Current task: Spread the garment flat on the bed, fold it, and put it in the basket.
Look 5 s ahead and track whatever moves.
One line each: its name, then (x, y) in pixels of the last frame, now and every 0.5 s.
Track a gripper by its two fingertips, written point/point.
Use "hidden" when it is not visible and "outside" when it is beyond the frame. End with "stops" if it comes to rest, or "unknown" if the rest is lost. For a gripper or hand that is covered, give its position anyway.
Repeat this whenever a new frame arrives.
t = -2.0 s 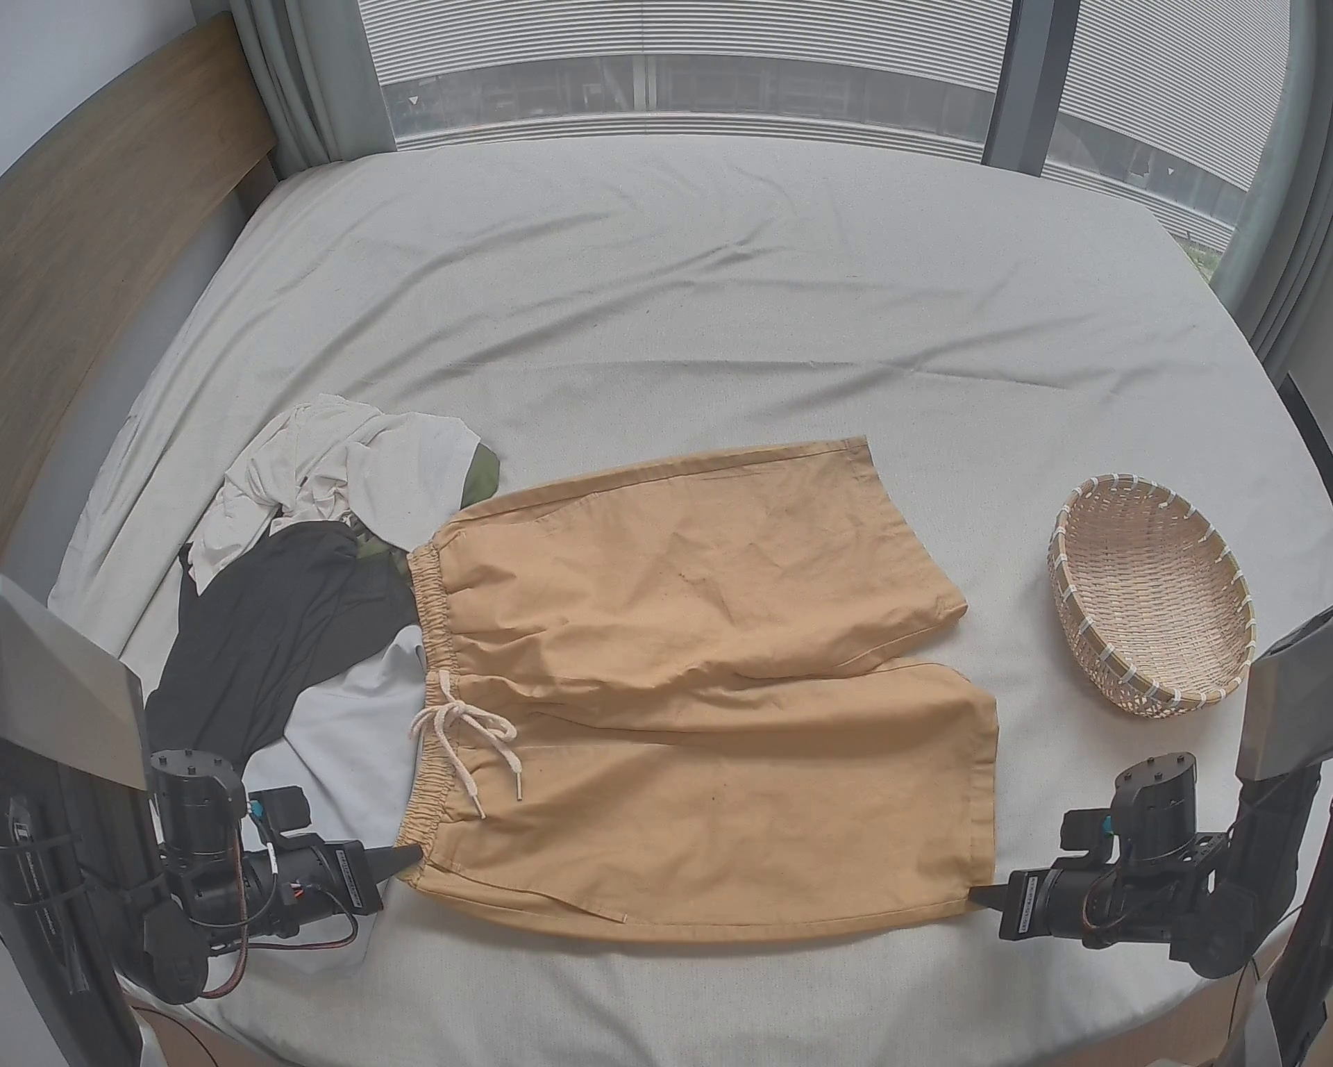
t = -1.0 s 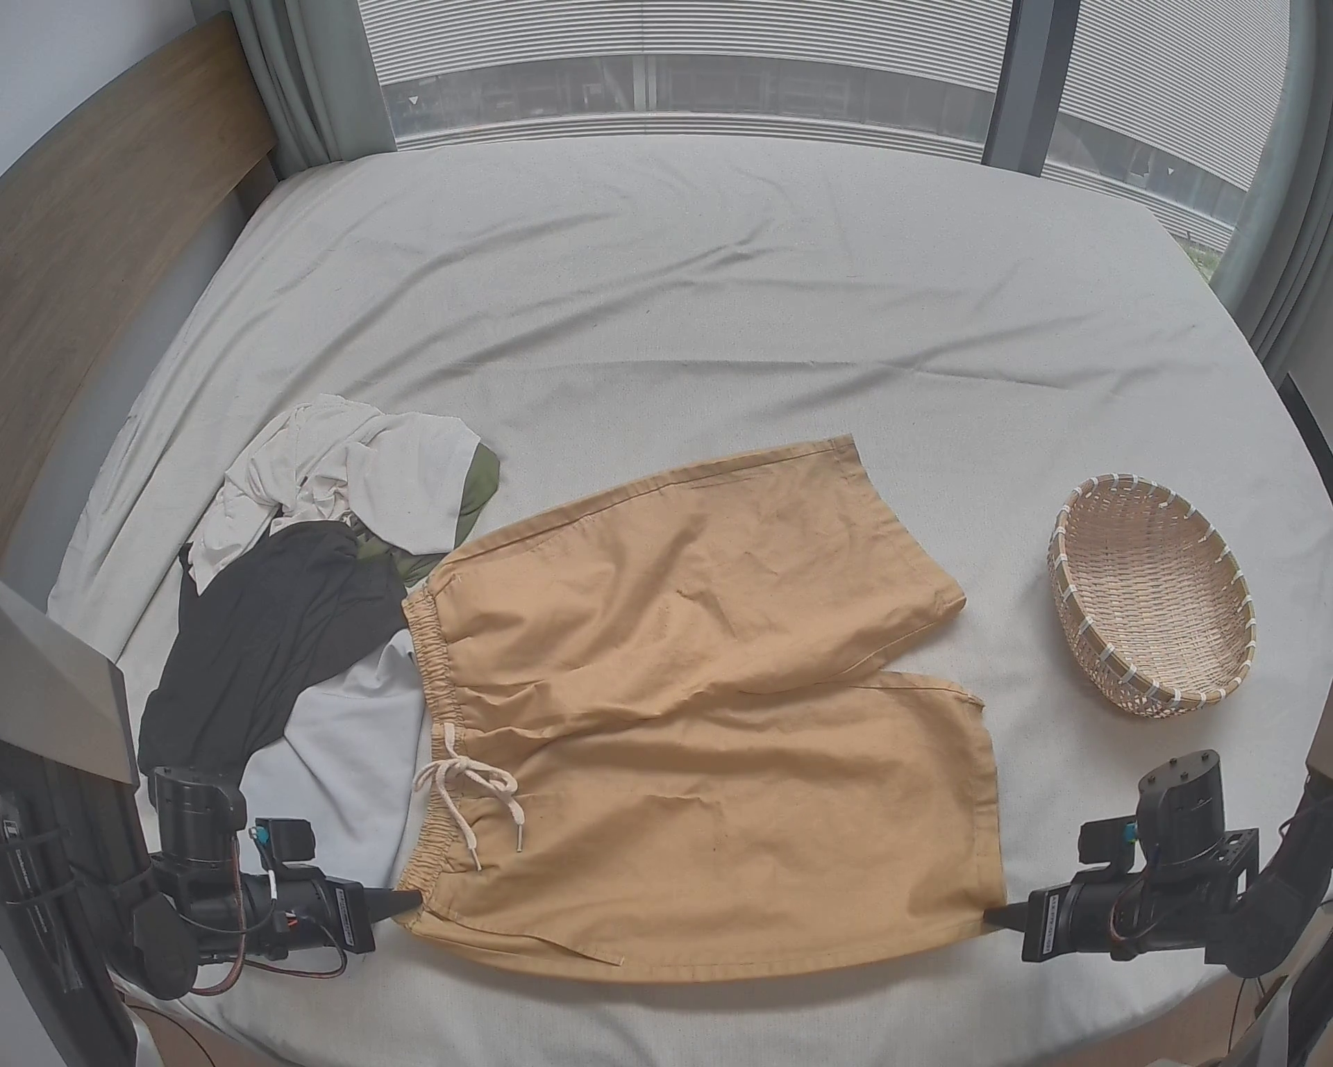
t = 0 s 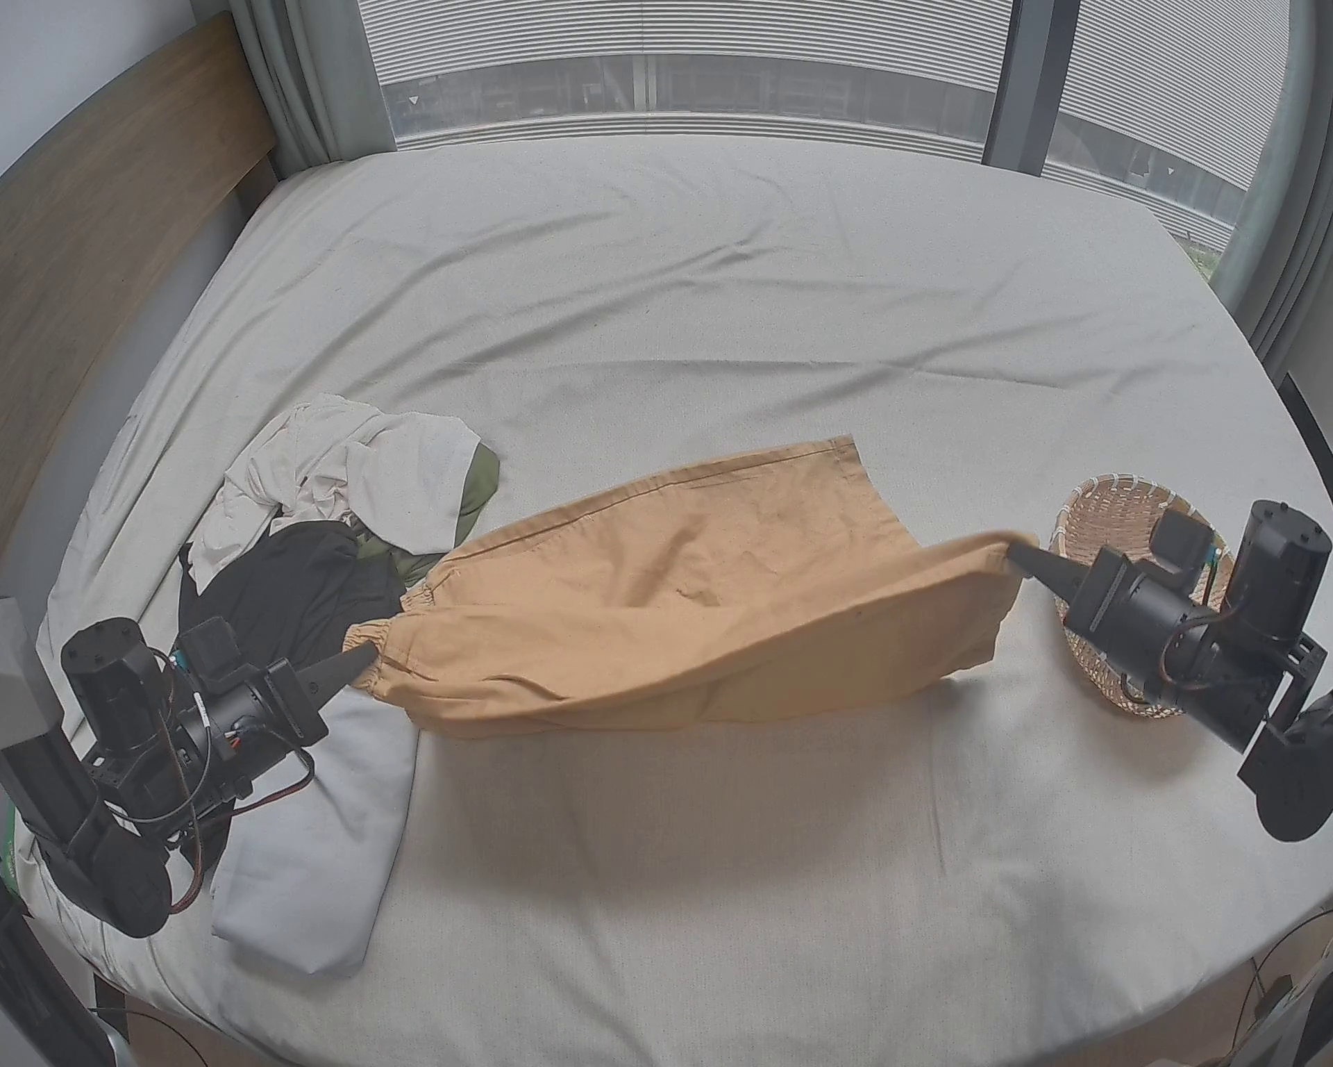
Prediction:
robot's left gripper: (365, 645)/(368, 643) (367, 623)/(371, 621) (364, 600)/(368, 596) (391, 611)/(395, 607) (380, 617)/(414, 585) (345, 607)/(395, 557) (363, 603)/(416, 555) (409, 645)/(471, 609) (427, 687)/(493, 659) (425, 692)/(495, 669) (424, 694)/(493, 671)
robot's right gripper: (1018, 532)/(1021, 535) (1004, 453)/(1007, 456) (959, 425)/(963, 428) (926, 410)/(930, 413) (899, 376)/(937, 405) (896, 410)/(954, 455) (915, 460)/(972, 504) (925, 562)/(975, 607) (903, 627)/(953, 667) (872, 607)/(923, 646) (847, 564)/(896, 605)

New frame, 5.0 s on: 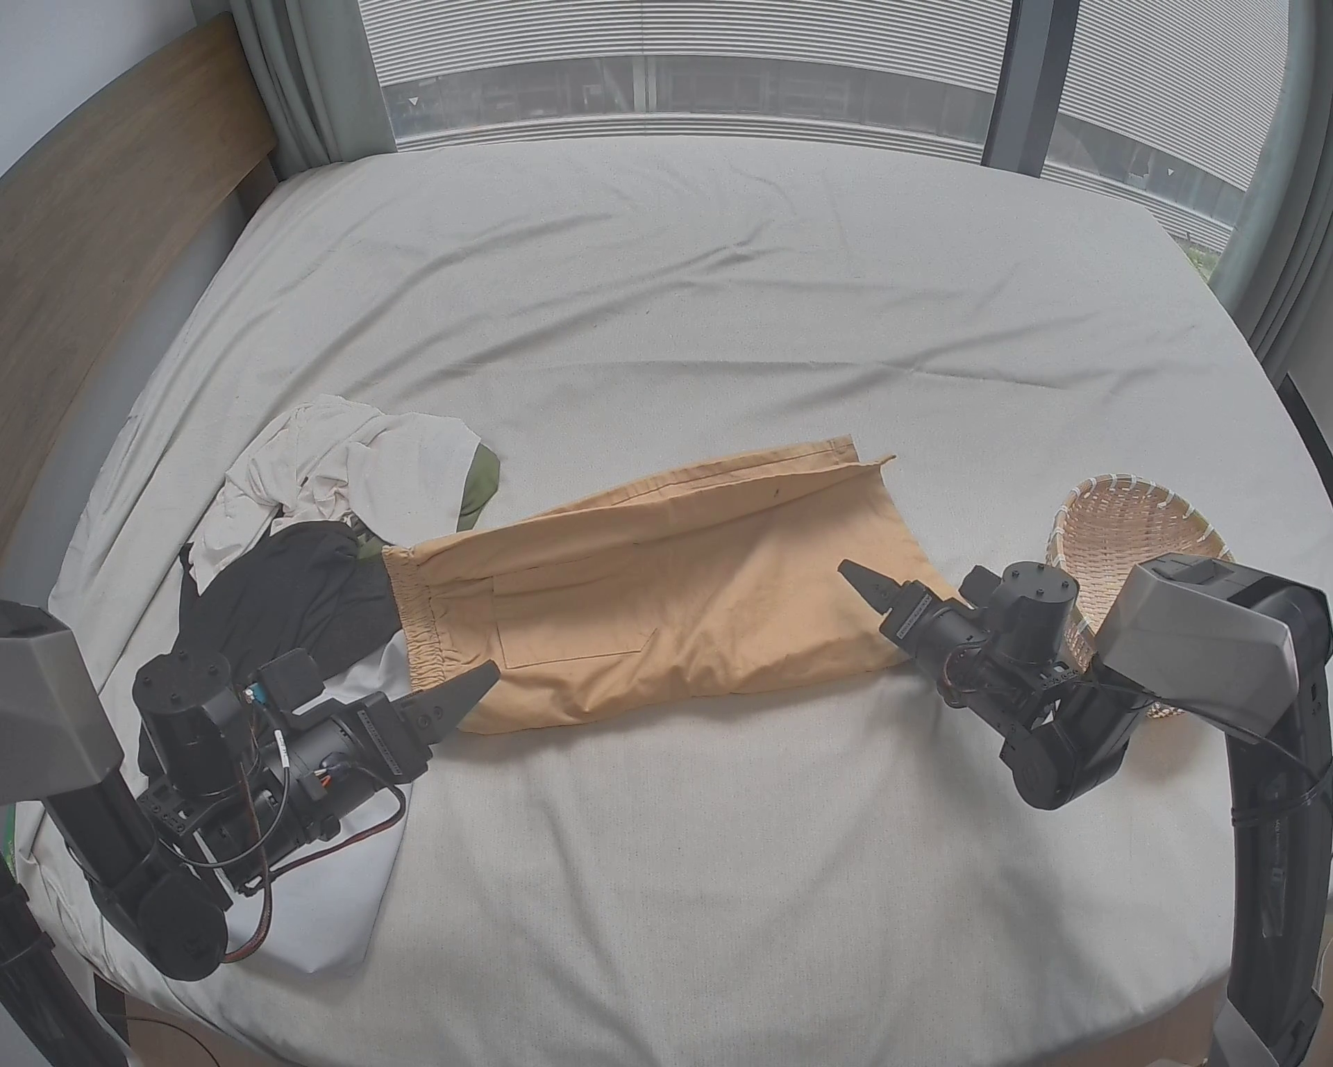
tan drawstring shorts: (683, 590) (685, 590) (716, 623) (754, 657) (770, 674) (773, 680) (774, 682) (773, 684) (749, 689) (694, 704) (708, 700)
robot's left gripper: (424, 694)/(493, 671) (418, 700)/(487, 675) (409, 707)/(476, 681) (425, 739)/(494, 715) (449, 751)/(518, 727) (470, 739)/(538, 714) (510, 722)/(577, 697) (536, 705)/(565, 693) (498, 694)/(505, 689) (437, 714)/(445, 710) (484, 683)/(492, 679)
robot's right gripper: (847, 564)/(896, 605) (876, 585)/(879, 587) (930, 629)/(933, 632) (966, 695)/(970, 697) (986, 701)/(990, 704) (973, 694)/(1029, 724) (1012, 679)/(1060, 708) (1015, 676)/(1062, 704) (1010, 679)/(1057, 706) (999, 683)/(1049, 710) (998, 685)/(1047, 712)

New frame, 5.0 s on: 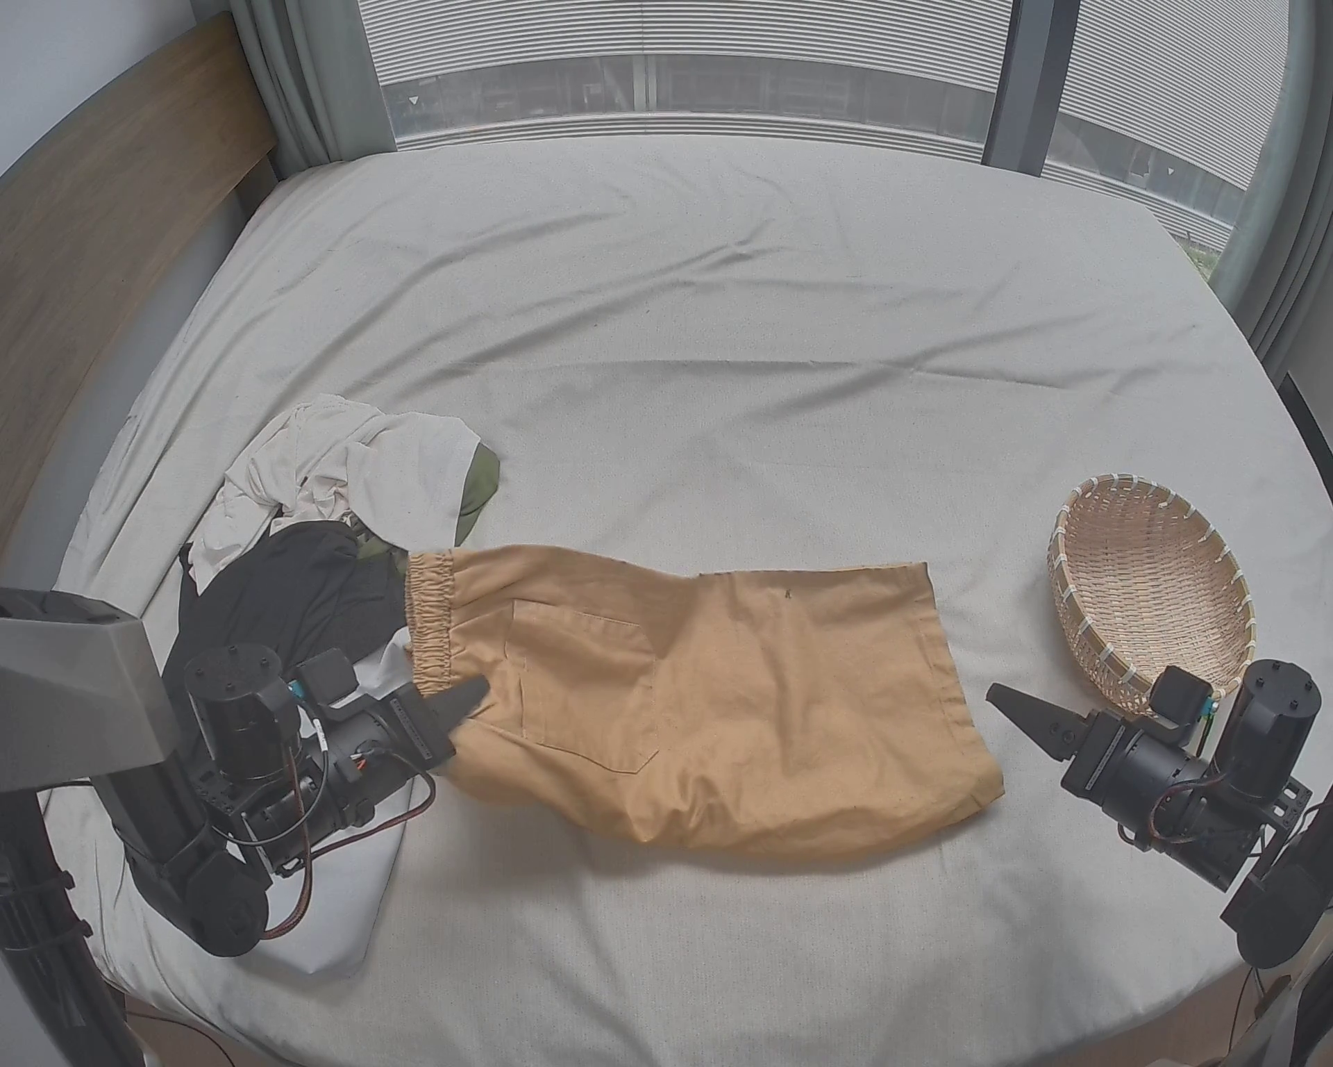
tan drawstring shorts: (708, 700) (760, 692) (806, 684) (830, 687) (839, 704) (842, 717) stops
robot's left gripper: (484, 683)/(492, 679) (608, 642)/(617, 639) (735, 617)/(746, 614) (849, 650)/(861, 649) (855, 670)/(881, 667) (796, 666)/(891, 658) (675, 661)/(771, 646) (412, 628)/(481, 601) (371, 676)/(446, 671) (369, 688)/(444, 688) (379, 720)/(455, 722)
robot's right gripper: (998, 685)/(1047, 712) (997, 684)/(1045, 714) (996, 683)/(1042, 715) (1002, 677)/(1043, 713) (1005, 673)/(1045, 711) (1011, 673)/(1051, 711) (1006, 667)/(1046, 705) (951, 661)/(996, 693) (927, 725)/(983, 752) (948, 773)/(1007, 802) (940, 783)/(1000, 814)

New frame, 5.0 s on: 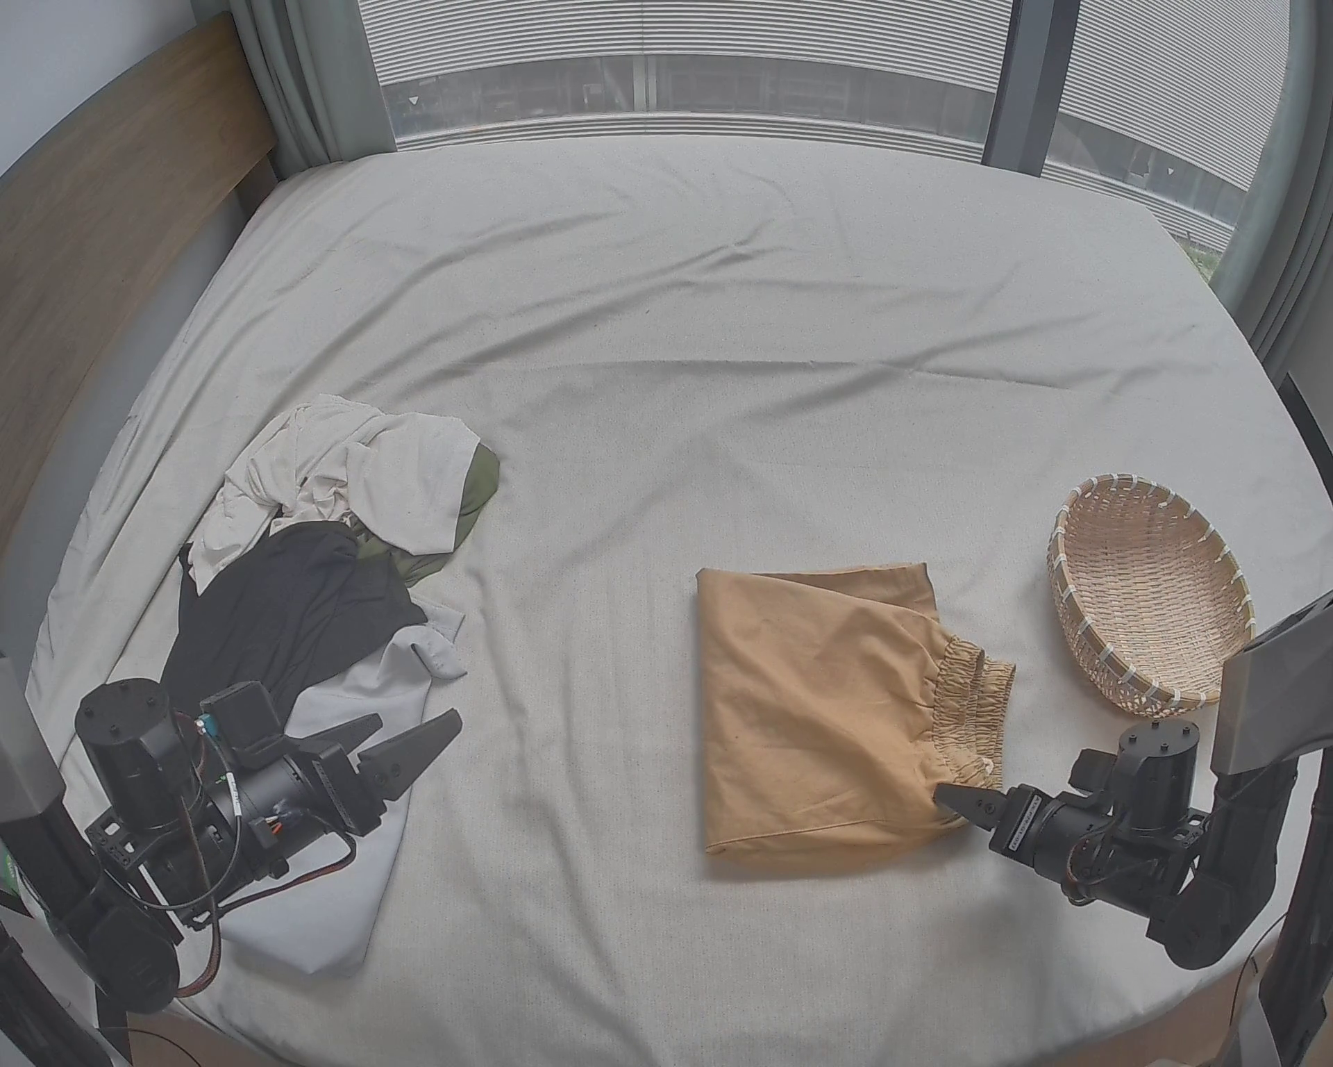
tan drawstring shorts: (846, 717) (844, 716) (837, 706) (826, 664) (815, 621) (865, 545) (964, 465) (1086, 473) (1140, 516) (1123, 567) (1121, 604)
robot's left gripper: (379, 720)/(455, 722) (376, 732)/(452, 735) (374, 739)/(450, 741) (372, 740)/(448, 741) (368, 738)/(445, 738) (368, 740)/(445, 740) (371, 742)/(448, 742) (374, 748)/(451, 748) stops
robot's right gripper: (940, 783)/(1000, 814) (902, 750)/(962, 781) (914, 741)/(926, 747) (877, 703)/(892, 707) (854, 574)/(867, 576) (914, 435)/(922, 442) (1030, 376)/(1038, 385) (1152, 409)/(1162, 420) (1194, 458)/(1216, 473) (1150, 518)/(1206, 533) (1172, 531)/(1226, 540)

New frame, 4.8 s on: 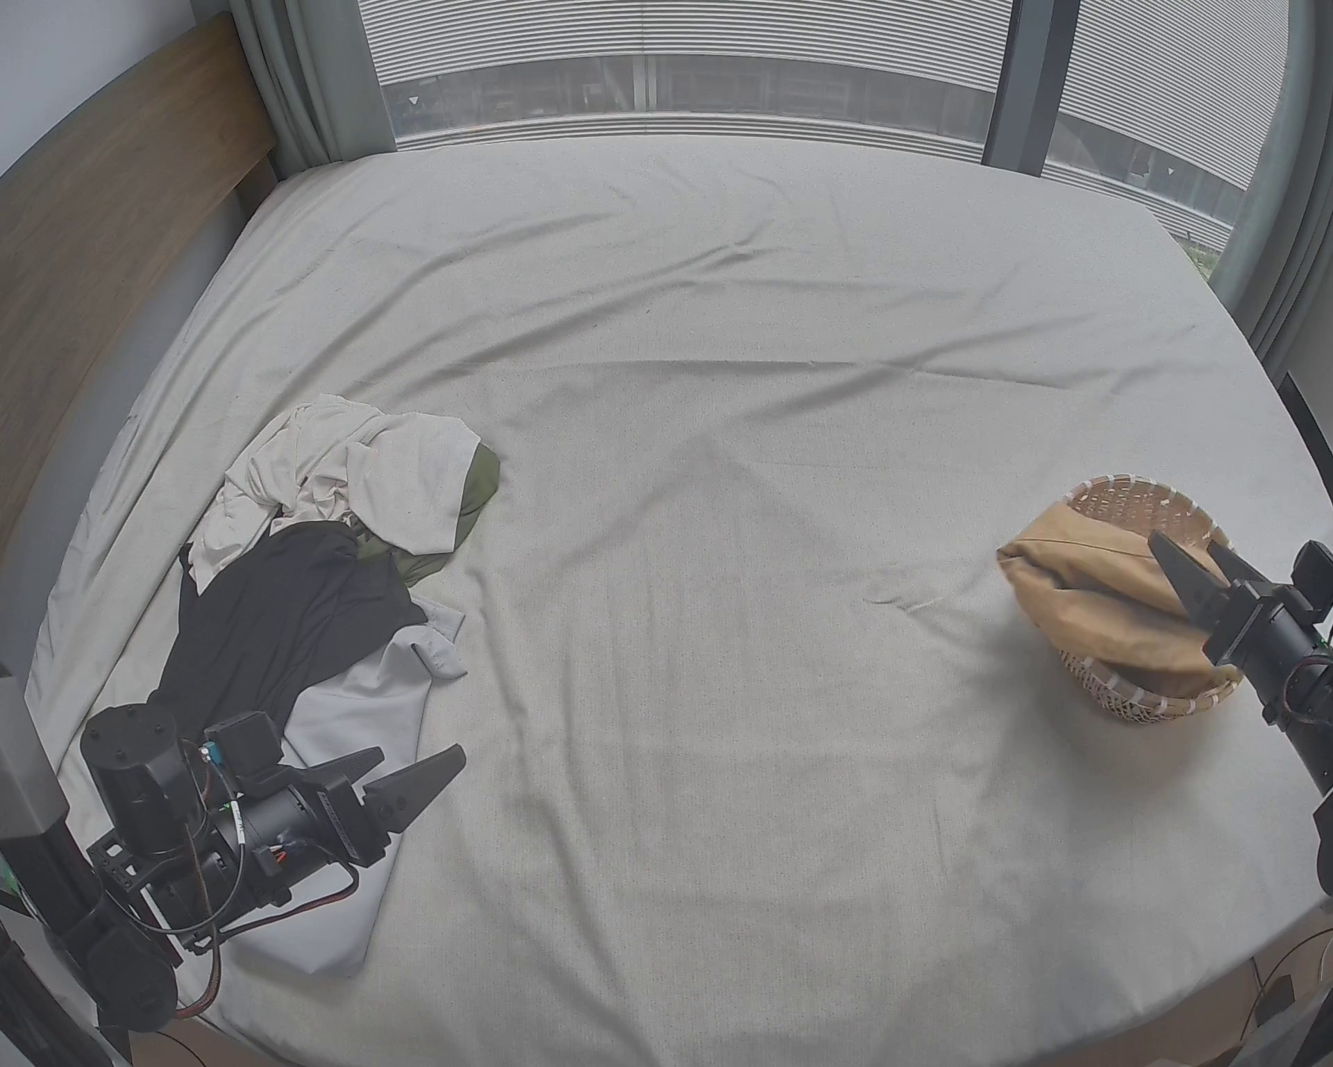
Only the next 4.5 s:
robot's left gripper: (381, 751)/(459, 755) (384, 746)/(464, 753) (338, 675)/(432, 712) (275, 741)/(370, 806) (191, 882)/(275, 977) (107, 897)/(194, 978) (91, 899)/(186, 968) stops
robot's right gripper: (1163, 526)/(1219, 537) (1119, 579)/(1168, 565) (1055, 774)/(1104, 699) (1127, 842)/(1173, 764) (1203, 898)/(1251, 824) (1271, 872)/outside (1258, 890)/(1329, 837) (1275, 872)/outside (1279, 868)/(1331, 837) (1260, 887)/(1328, 841)

